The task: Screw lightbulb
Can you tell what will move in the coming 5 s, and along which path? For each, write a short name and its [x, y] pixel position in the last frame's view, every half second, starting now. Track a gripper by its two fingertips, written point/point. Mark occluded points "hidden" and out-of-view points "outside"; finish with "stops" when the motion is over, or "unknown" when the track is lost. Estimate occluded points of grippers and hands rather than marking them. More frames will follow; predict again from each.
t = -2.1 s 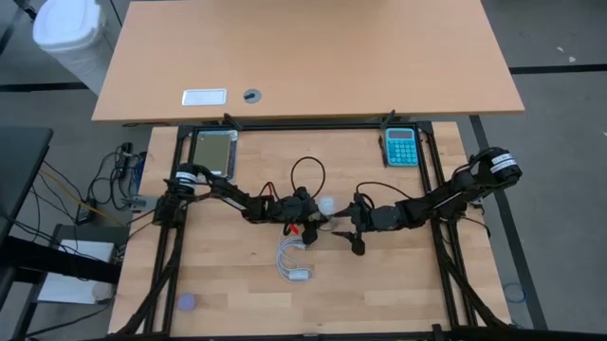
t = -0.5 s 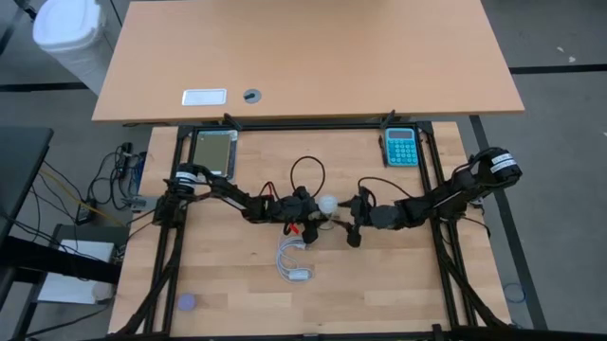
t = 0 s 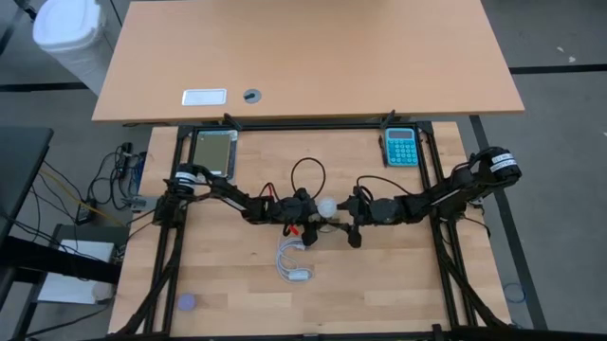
robot's right gripper: [330, 225]/[331, 211] [335, 230]/[337, 216] [329, 221]/[331, 207] [333, 240]/[333, 225] [329, 219]/[331, 206] [333, 236]/[333, 222] [329, 220]/[330, 207] [332, 231]/[333, 218] [328, 217]/[330, 204] [332, 237]/[332, 223] [328, 216]/[330, 203]

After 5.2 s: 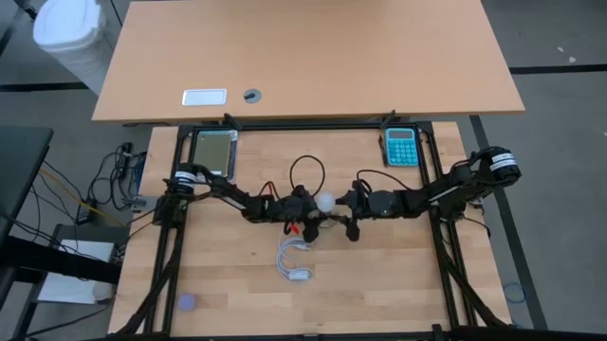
white light bulb: [324, 203] [325, 205] [325, 203] [327, 209] [327, 210] stops
robot's left gripper: [323, 207]/[327, 218] [323, 207]/[327, 218] [323, 208]/[327, 219] [325, 214]/[327, 225] [325, 214]/[327, 226] [325, 213]/[328, 224] [325, 214]/[328, 226] stops
robot's right gripper: [328, 217]/[330, 204] [333, 235]/[332, 222] [332, 221]/[334, 207] [329, 221]/[328, 207] [328, 219]/[326, 205] [327, 218]/[327, 205] [330, 221]/[326, 208] [329, 226]/[323, 214] [330, 228]/[323, 216] [328, 226]/[322, 215] [327, 224]/[322, 215]

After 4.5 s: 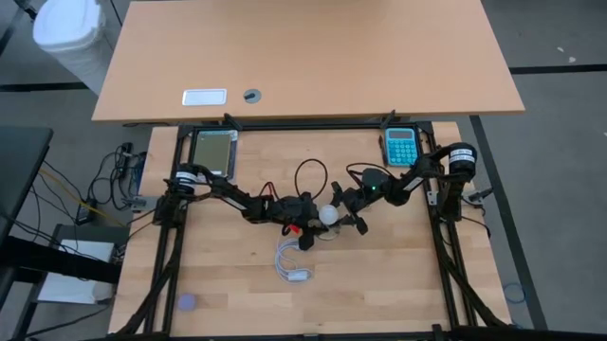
white light bulb: [328, 216] [327, 215] [326, 214] [325, 208] [324, 203] [324, 204] [325, 206] [326, 210] stops
white lamp socket base: [327, 230] [327, 230] [326, 229] [324, 223] [322, 219] [322, 219] [323, 220] [325, 224] [326, 228] stops
robot's left gripper: [327, 218]/[328, 230] [327, 218]/[328, 230] [325, 214]/[328, 225] [322, 206]/[327, 217] [320, 201]/[326, 211] [322, 203]/[327, 214] [322, 205]/[327, 216] [326, 217]/[328, 229] stops
robot's right gripper: [328, 226]/[322, 215] [327, 224]/[322, 215] [325, 225]/[322, 215] [321, 218]/[322, 209] [318, 212]/[321, 203] [320, 220]/[324, 204] [322, 225]/[324, 204] [334, 233]/[328, 213] stops

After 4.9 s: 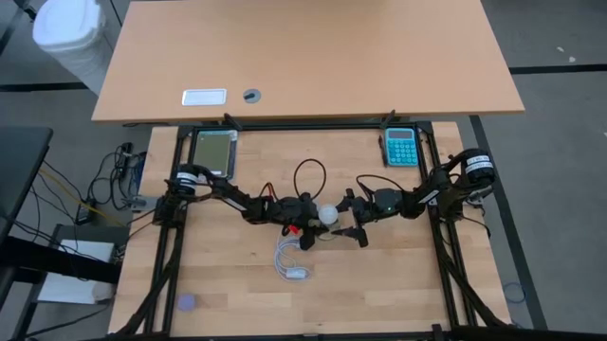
robot's right gripper: [333, 234]/[329, 216] [332, 232]/[328, 214] [331, 230]/[328, 212] [331, 229]/[328, 212] [331, 229]/[328, 211] [331, 229]/[328, 212] [331, 228]/[328, 210] [331, 226]/[328, 208] [325, 224]/[323, 206] [325, 221]/[324, 209] [324, 217]/[325, 208]

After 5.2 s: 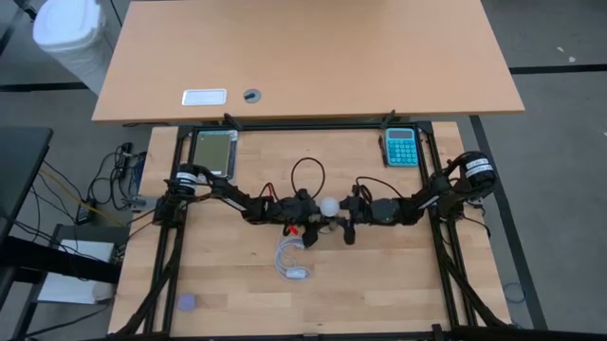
robot's right gripper: [325, 215]/[327, 206] [320, 210]/[325, 202] [318, 217]/[324, 204] [325, 229]/[326, 210] [326, 221]/[325, 205] [327, 225]/[324, 209] [334, 221]/[331, 206] [331, 227]/[327, 212] [324, 223]/[322, 211] [322, 218]/[324, 208] [321, 214]/[324, 204]

